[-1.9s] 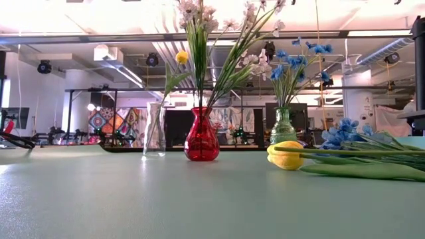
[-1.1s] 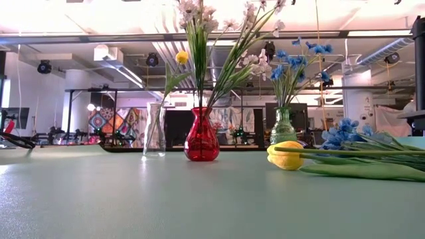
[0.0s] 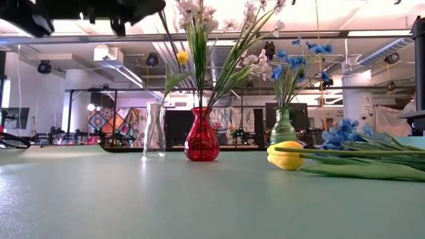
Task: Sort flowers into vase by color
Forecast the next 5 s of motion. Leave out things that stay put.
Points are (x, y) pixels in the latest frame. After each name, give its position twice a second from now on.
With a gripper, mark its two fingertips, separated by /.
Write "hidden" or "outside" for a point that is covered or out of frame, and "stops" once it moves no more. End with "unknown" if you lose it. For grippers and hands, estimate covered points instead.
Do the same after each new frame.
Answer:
white flower bunch: (166, 28) (175, 28) (176, 34) (177, 41) (179, 50) (177, 56) (173, 58) (170, 58) (167, 58) (165, 60) (164, 63)
robot's left gripper: (165, 3)/(165, 3) (181, 25)/(181, 25) (186, 43)/(186, 43) (188, 51)/(188, 51) (187, 57)/(191, 51) (187, 66)/(195, 56) (166, 78)/(173, 71) (146, 70)/(150, 64) (132, 58)/(132, 54) (110, 54)/(108, 52) (91, 31)/(89, 26)
robot's right gripper: outside outside outside outside outside outside outside outside outside outside/(347, 20) (373, 24)/(376, 43)

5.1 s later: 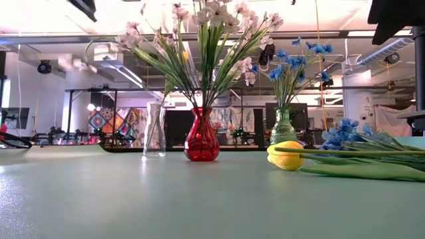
blue flower bunch: (373, 139) (373, 139) (373, 139) (373, 139) (373, 139) (373, 140) (367, 124) (368, 87) (378, 45) (382, 8) (359, 8)
blue flower bunch: (372, 147) (372, 147) (372, 147) (372, 147) (372, 147) (372, 147) (361, 141) (342, 139) (324, 144) (308, 148) (308, 148)
long-stemmed yellow tulip: (367, 153) (367, 153) (367, 153) (367, 153) (367, 153) (369, 154) (369, 151) (365, 150) (361, 154) stops
robot's left gripper: (95, 23)/(94, 15) outside outside outside outside outside outside stops
robot's right gripper: (372, 27)/(376, 44) (374, 70)/(386, 82) (394, 99)/(407, 103) (415, 134)/(424, 132) (418, 164)/(424, 158) (416, 164)/(419, 162) (384, 140)/(384, 140) (359, 87)/(359, 87) (320, 23)/(321, 23) outside outside

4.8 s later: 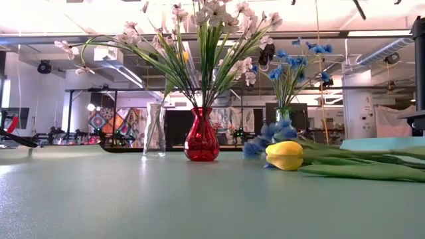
blue flower bunch: (359, 8) hidden hidden hidden (272, 25) (275, 41) (273, 48) (271, 56) (271, 62) (272, 68) (272, 72)
robot's right gripper: outside outside outside outside (263, 33)/(263, 33) (271, 57)/(271, 57) (267, 60)/(267, 60) (264, 61)/(264, 61) (265, 65)/(266, 66) (267, 70)/(267, 70) (267, 71)/(268, 72)

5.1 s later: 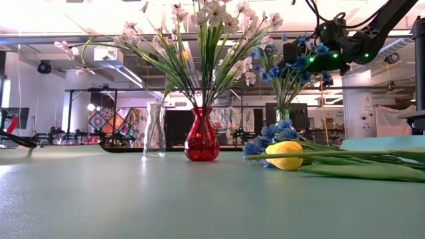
blue flower bunch: (272, 72) (272, 74) (268, 82) stops
robot's left gripper: outside outside outside outside outside outside outside outside outside (362, 71)/(418, 71) (362, 108)/(415, 114)
robot's right gripper: (267, 70)/(268, 71) (270, 59)/(272, 63) (277, 51)/(280, 55) (286, 42)/(289, 46) (281, 8)/(283, 14) outside outside outside outside outside outside

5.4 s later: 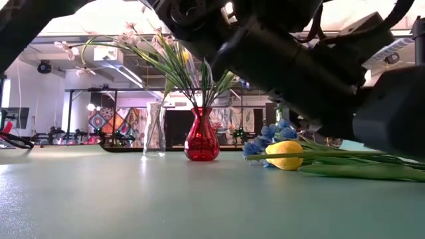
blue flower bunch: (308, 148) (304, 149) (304, 149) (301, 148) stops
long-stemmed yellow tulip: (359, 154) (359, 158) (359, 158) (379, 144) (403, 121) hidden hidden hidden hidden hidden hidden
robot's left gripper: (376, 139)/outside (367, 152)/(420, 163) (372, 154)/(420, 163) (391, 158)/(393, 158) (396, 122)/(396, 122) (355, 34)/(355, 34) outside outside outside outside outside

